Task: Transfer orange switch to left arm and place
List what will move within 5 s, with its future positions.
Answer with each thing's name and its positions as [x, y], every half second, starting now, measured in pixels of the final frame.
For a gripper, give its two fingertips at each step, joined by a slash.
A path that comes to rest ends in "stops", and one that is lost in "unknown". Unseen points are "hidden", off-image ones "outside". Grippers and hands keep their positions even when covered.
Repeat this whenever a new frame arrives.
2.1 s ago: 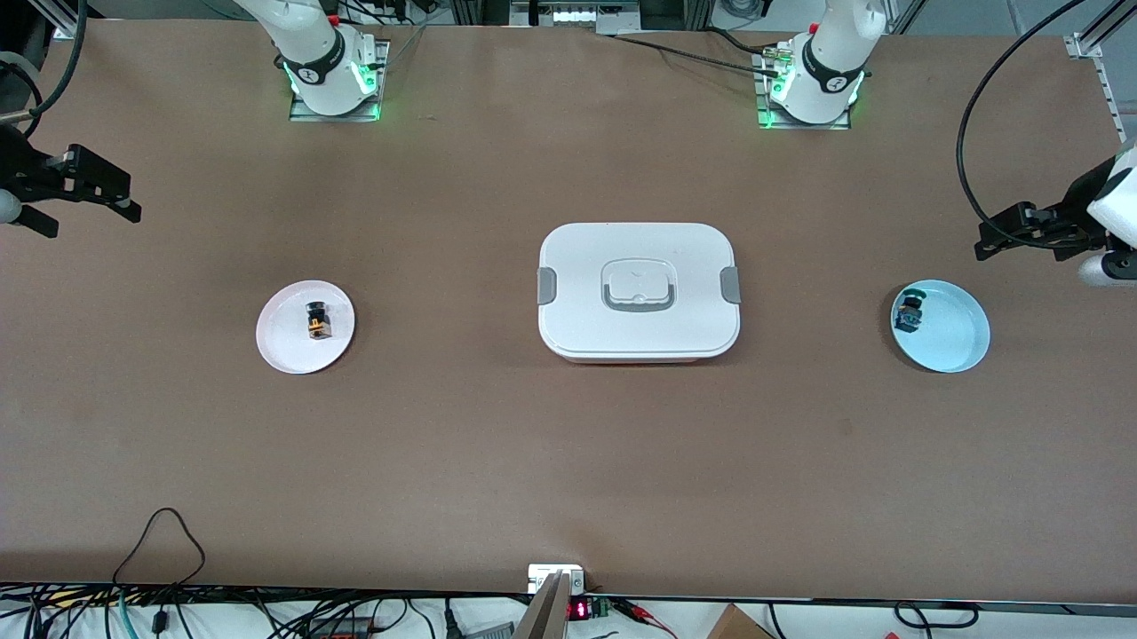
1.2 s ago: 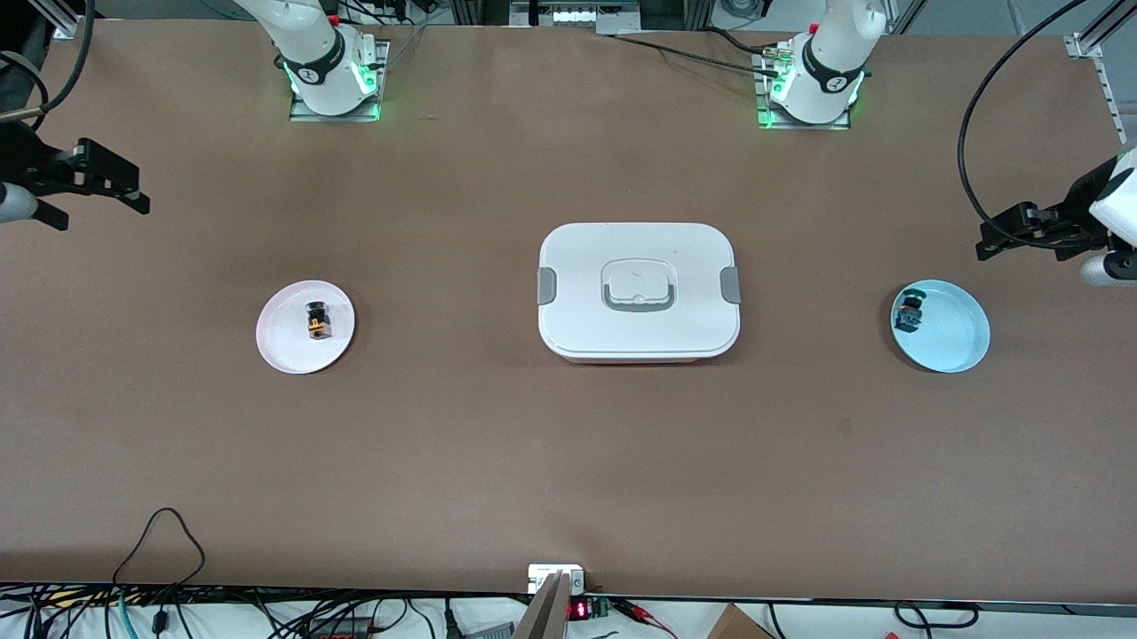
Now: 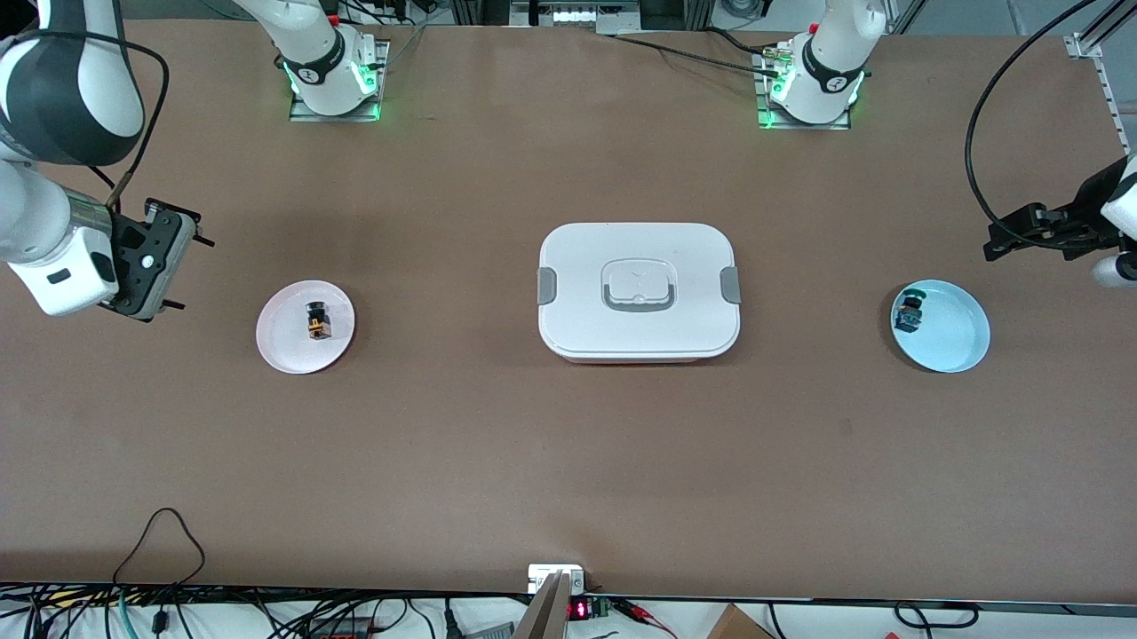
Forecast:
orange and black switch: [318, 319] [318, 319] [318, 319] [318, 319] [318, 319] [318, 319] [318, 319] [318, 319] [313, 319] [301, 319] [222, 274]
robot's left gripper: [988, 254]/[1061, 254] [988, 254]/[1061, 254] [988, 254]/[1060, 254] [982, 254]/[1054, 254] [969, 253]/[1040, 255] [966, 249]/[1035, 251] [964, 249]/[1034, 252] [962, 244]/[1031, 246] [962, 243]/[1030, 245] [941, 237]/[1009, 242] [931, 235]/[999, 241]
robot's right gripper: [180, 303]/[207, 246] [224, 320]/[240, 266] [275, 332]/[278, 283] [318, 342]/[312, 298] [320, 343]/[308, 302] [315, 342]/[305, 301] [315, 341]/[304, 300] [320, 344]/[309, 304] [321, 342]/[313, 312] [307, 336]/[299, 304] [232, 289]/[232, 247]

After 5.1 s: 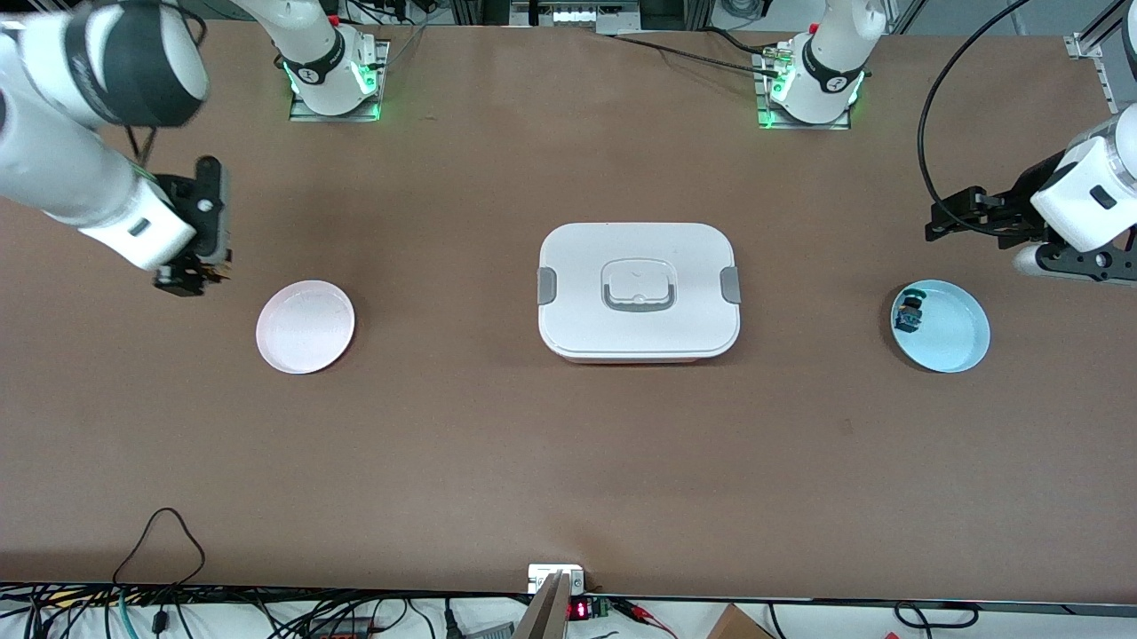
orange and black switch: [210, 266] [241, 258] [273, 249] [328, 251] [390, 256] [457, 265] [533, 280] [599, 295] [600, 305] [611, 307] [624, 305]
robot's left gripper: [930, 234]/[997, 242] [890, 217]/[944, 233] [869, 217]/[896, 233] [840, 217]/[852, 236] [810, 227]/[813, 244] [777, 233]/[774, 247] [733, 257]/[728, 263] [717, 273]/[705, 275] [670, 276]/[667, 277] [669, 296]/[662, 296] [650, 313]/[645, 313]
robot's right gripper: [218, 283]/[220, 239] [194, 262]/[201, 214] [263, 270]/[267, 223] [351, 293]/[349, 243] [390, 291]/[385, 233] [490, 288]/[486, 229] [583, 296]/[586, 235] [605, 323]/[612, 266] [604, 335]/[612, 281] [619, 335]/[629, 282] [626, 334]/[636, 281]

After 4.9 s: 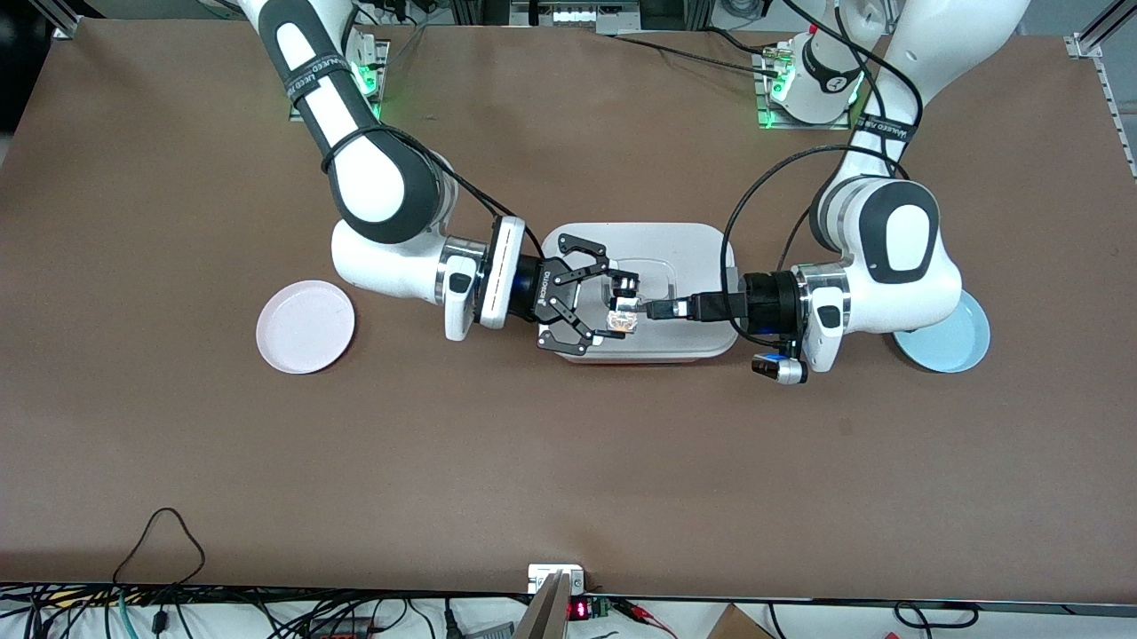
orange and black switch: [624, 305] [624, 305] [624, 305] [623, 306] [622, 307] [622, 314] [620, 313] [641, 310] [701, 296] [732, 289] [773, 285]
robot's left gripper: [650, 311]/[646, 311] [636, 308]/[632, 308] [623, 304]/[621, 304] [613, 305]/[612, 305] [613, 305]/[612, 306] [612, 310]/[611, 310] [611, 309]/[610, 309] [630, 306]/[629, 307] [694, 290]/[694, 292] [721, 282]/[723, 286] [760, 276]/[767, 281]
robot's right gripper: [626, 333]/[637, 281] [626, 334]/[637, 281] [626, 334]/[637, 281] [626, 336]/[636, 284] [626, 336]/[636, 284] [602, 355]/[617, 285] [497, 372]/[503, 299] [321, 312]/[313, 240] [295, 302]/[284, 236] [211, 295]/[212, 228] [133, 233]/[172, 182]

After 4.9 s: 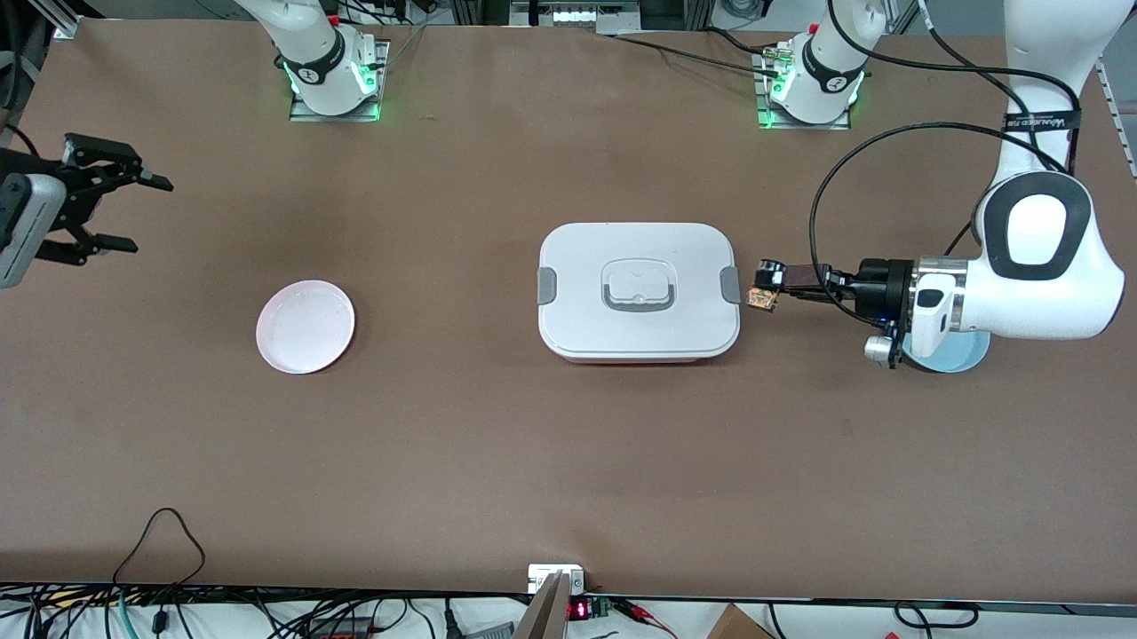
orange and black switch: [766, 286] [814, 278] [866, 276] [909, 290] [946, 303] [973, 314] [976, 318] [966, 318] [948, 314] stops
robot's left gripper: [755, 278]/[761, 283] [804, 266]/[814, 276] [861, 260]/[873, 275] [916, 274]/[924, 293] [956, 292]/[961, 312] [987, 302]/[990, 322] [993, 316]/[995, 334] [988, 319]/[989, 336] [954, 304]/[954, 320] [951, 301]/[952, 319] [962, 291]/[967, 337]
robot's right gripper: [137, 243]/[171, 188] [110, 204]/[168, 166] [87, 192]/[157, 172] [67, 214]/[140, 215] [97, 232]/[167, 232] [116, 286]/[184, 286] [134, 269]/[200, 267] [139, 248]/[204, 246] stops

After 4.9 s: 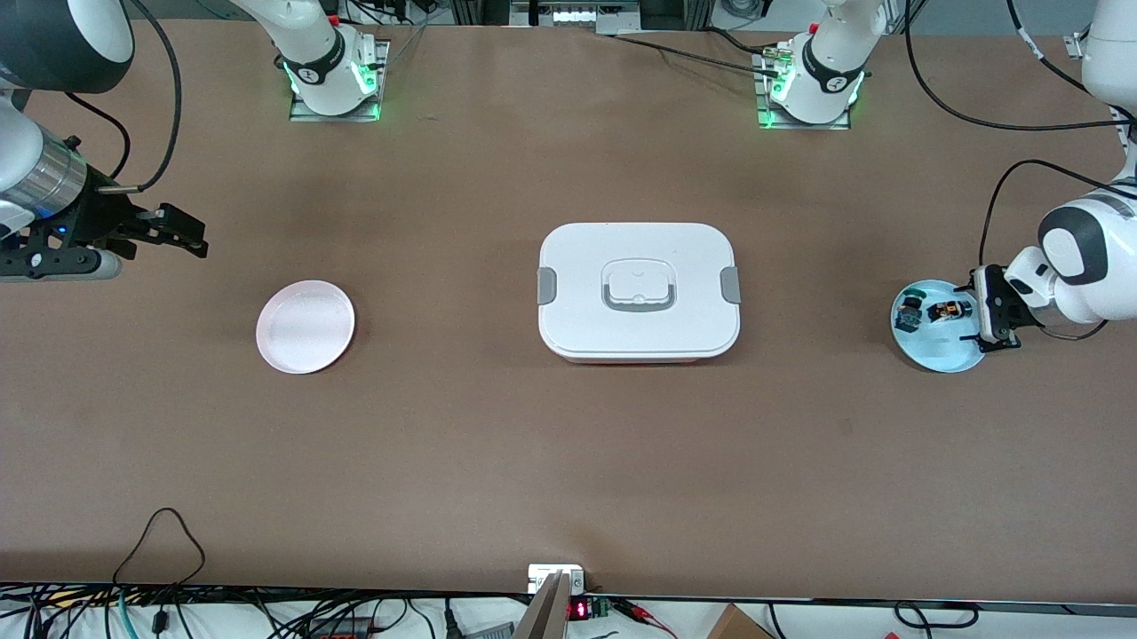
robot's left gripper: [961, 292]/[966, 335] [973, 285]/[978, 334] [990, 283]/[996, 336] [1006, 285]/[1019, 343] [964, 270]/[1001, 325] [921, 263]/[979, 292] [900, 250]/[964, 260] [925, 228]/[993, 235] [955, 231]/[1026, 235] [964, 243]/[1036, 245] [964, 241]/[1036, 243]

